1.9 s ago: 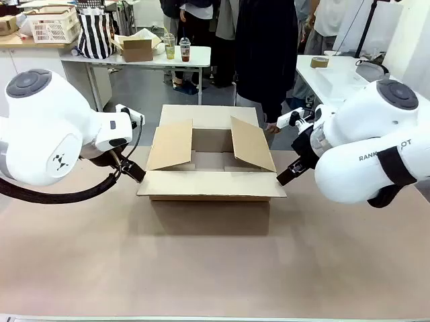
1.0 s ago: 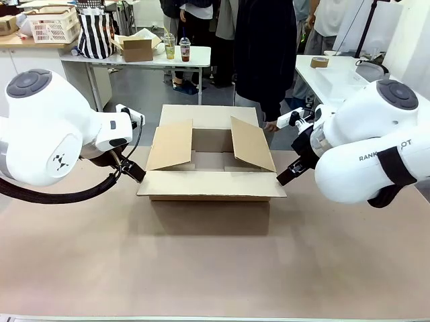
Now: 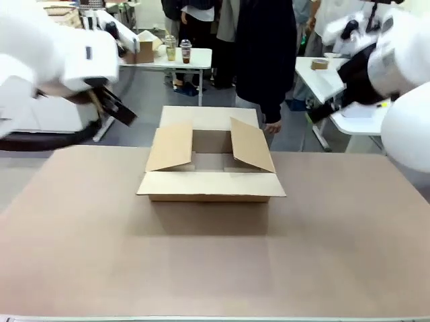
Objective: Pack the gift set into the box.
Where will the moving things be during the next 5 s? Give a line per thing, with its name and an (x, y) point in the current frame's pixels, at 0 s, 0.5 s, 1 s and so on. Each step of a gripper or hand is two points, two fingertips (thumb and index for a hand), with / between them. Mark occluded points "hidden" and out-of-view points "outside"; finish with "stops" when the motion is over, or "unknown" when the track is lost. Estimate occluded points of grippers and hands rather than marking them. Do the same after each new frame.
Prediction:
white digital clock: (359, 108) (359, 108) (359, 108) (359, 108) (359, 108) (359, 108) (361, 103) (374, 76) (363, 57) (345, 80) (345, 82)
hand on the left: (280, 129)/(274, 134) (279, 127)/(273, 131) (280, 127)/(274, 132) (279, 127)/(273, 132) (278, 123)/(272, 129) (315, 112)/(320, 114) (356, 97)/(370, 97) (371, 74)/(374, 81) (368, 54)/(366, 63) (351, 76)/(349, 85) (352, 78)/(353, 85)
robot's left gripper: (131, 122)/(102, 97) (130, 130)/(103, 106) (145, 128)/(122, 116) (73, 26)/(74, 57) (63, 23)/(66, 58) (59, 23)/(63, 58) (117, 39)/(98, 61) (173, 86)/(138, 85) (177, 104)/(143, 102) (182, 111)/(148, 110) (206, 132)/(175, 129)
robot's right gripper: (337, 102)/(307, 119) (336, 109)/(307, 126) (314, 110)/(295, 112) (380, 60)/(395, 17) (388, 60)/(406, 13) stops

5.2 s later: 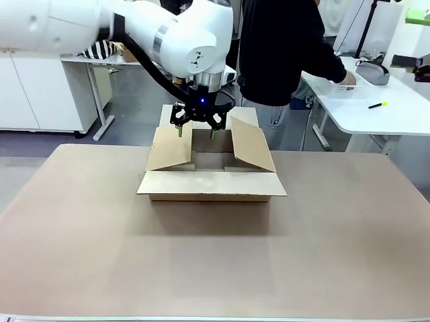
hand on the left: (353, 79)/(355, 85) (353, 80)/(356, 84) (351, 82)/(359, 80) (299, 111)/(296, 116) (272, 126)/(268, 131) (289, 111)/(286, 118) (335, 52)/(332, 60) (340, 59)/(338, 66) (339, 82)/(343, 80) (359, 68)/(363, 66) (369, 87)/(374, 84)
hand on the right: outside outside outside (342, 63)/(345, 66) (354, 63)/(360, 62) (352, 56)/(357, 54) outside outside outside outside outside
robot's left gripper: (211, 138)/(182, 134) (199, 139)/(171, 132) (191, 149)/(164, 140) (184, 141)/(157, 129) (174, 130)/(145, 117) (164, 119)/(131, 111) (145, 125)/(111, 124) (139, 126)/(107, 132) (137, 138)/(107, 147) stops
robot's right gripper: (391, 60)/(409, 14) (391, 60)/(409, 14) (391, 60)/(409, 14) (391, 60)/(409, 14) (391, 60)/(409, 14) (391, 60)/(409, 14) (391, 60)/(409, 14) (391, 60)/(409, 14) (391, 60)/(409, 14) (391, 60)/(409, 14) (345, 56)/(345, 16)

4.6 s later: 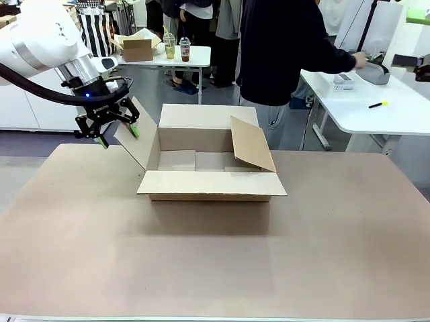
black highlighter with yellow cap: (378, 105) (378, 105) (379, 102) (381, 99) hidden hidden (338, 83) hidden (336, 85) hidden hidden
hand on the left: (363, 66)/(367, 63) (370, 92)/(375, 89) (375, 104)/(377, 105) (375, 99)/(371, 105) outside outside (337, 82)/(343, 82) (333, 85)/(333, 87) outside (265, 121)/(262, 127) (266, 122)/(263, 127)
robot's right gripper: (391, 60)/(409, 14) (325, 62)/(316, 27) (283, 120)/(254, 118) (285, 122)/(255, 119) (271, 135)/(238, 134) (250, 138)/(220, 142) (260, 137)/(232, 146) (275, 132)/(247, 142) (293, 121)/(260, 125) (311, 142)/(278, 141) (314, 146)/(283, 140)

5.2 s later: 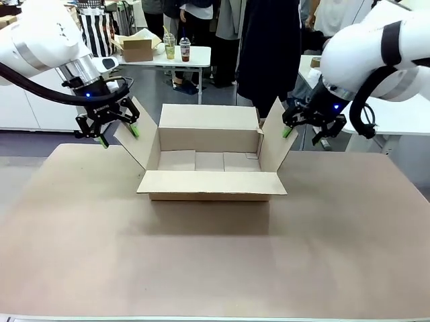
brown cardboard box: (210, 158) (210, 158) (210, 158) (210, 158) (210, 158) (210, 158) (210, 158) (205, 156) (202, 155) stops
white plastic basket: hidden (341, 85) (341, 85) (341, 85) (341, 85) (341, 85) (314, 96) (282, 92) (264, 68) (213, 60) (172, 75)
gray CAMPUS pouch: hidden (337, 79) (335, 80) (335, 80) (335, 80) (335, 80) (309, 90) (278, 87) (258, 62) (215, 52) (183, 69)
white digital clock: hidden hidden hidden hidden hidden hidden (316, 103) (295, 99) (280, 76) (233, 69) (193, 91)
hand on the left: (267, 122)/(263, 127) (268, 120)/(264, 126) (269, 119)/(265, 125) outside (307, 99)/(303, 107) outside (283, 97)/(278, 105) (251, 81)/(247, 90) (225, 54)/(222, 63) (174, 38)/(167, 46) (138, 43)/(129, 49)
hand on the right: outside (325, 68)/(333, 66) (324, 47)/(322, 54) outside (300, 64)/(306, 64) (327, 71)/(334, 72) (315, 80)/(322, 83) (304, 80)/(311, 85) (297, 56)/(303, 62) (256, 51)/(264, 57) (222, 78)/(229, 85)

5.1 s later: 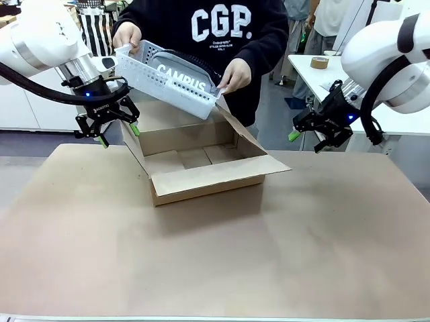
white plastic basket: (169, 80) (160, 85) (190, 96) (201, 124) (207, 145) (204, 153) stops
gray CAMPUS pouch: (181, 74) (175, 80) (201, 88) (204, 114) (205, 136) (203, 146) stops
white digital clock: (190, 97) (176, 102) (210, 110) (223, 133) (230, 152) (227, 161) stops
hand on the left: (136, 46)/(128, 52) (136, 48)/(126, 54) (156, 74)/(148, 80) (160, 109)/(152, 116) (161, 138)/(153, 144) (164, 142)/(154, 149) (173, 126)/(158, 138) outside outside outside outside
hand on the right: (220, 85)/(226, 92) (206, 94)/(211, 99) (236, 92)/(241, 96) (241, 109)/(249, 113) (242, 124)/(252, 129) (238, 128)/(246, 135) (232, 115)/(240, 127) (250, 118)/(255, 125) (261, 123)/(265, 127) (265, 128)/(268, 133) (268, 133)/(271, 139)

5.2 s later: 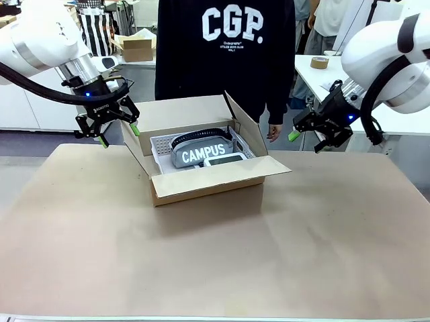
brown cardboard box: (202, 155) (202, 155) (202, 155) (202, 155) (202, 155) (214, 158) (230, 162) (230, 162) (230, 164) (230, 167) (230, 168)
white plastic basket: (203, 155) (203, 155) (203, 155) (203, 155) (203, 155) (216, 158) (232, 162) stops
gray CAMPUS pouch: (202, 149) (202, 149) (202, 149) (202, 149) (202, 149) (217, 153) (234, 157) stops
white digital clock: (226, 163) (226, 163) (226, 163) (226, 163) (226, 163) (237, 169) (252, 176) stops
hand on the left: outside outside outside outside (136, 129)/(135, 144) (153, 129)/(151, 143) (174, 129)/(170, 142) (182, 124)/(177, 131) (184, 128)/(179, 135) (186, 131)/(180, 139) (187, 134)/(181, 141)
hand on the right: (269, 135)/(272, 141) (270, 137)/(272, 142) (270, 138)/(273, 143) (270, 138)/(272, 144) (261, 126)/(265, 140) (267, 126)/(271, 141) (277, 129)/(282, 143) (271, 121)/(277, 129) (259, 125)/(265, 135) (247, 130)/(254, 140) (240, 132)/(247, 144)
robot's left gripper: (137, 136)/(108, 146) (142, 117)/(118, 128) (66, 108)/(72, 126) (26, 116)/(40, 141) (32, 121)/(46, 143) stops
robot's right gripper: (315, 151)/(291, 139) (304, 141)/(283, 124) (339, 124)/(341, 84) (407, 116)/outside (389, 114)/(408, 67) stops

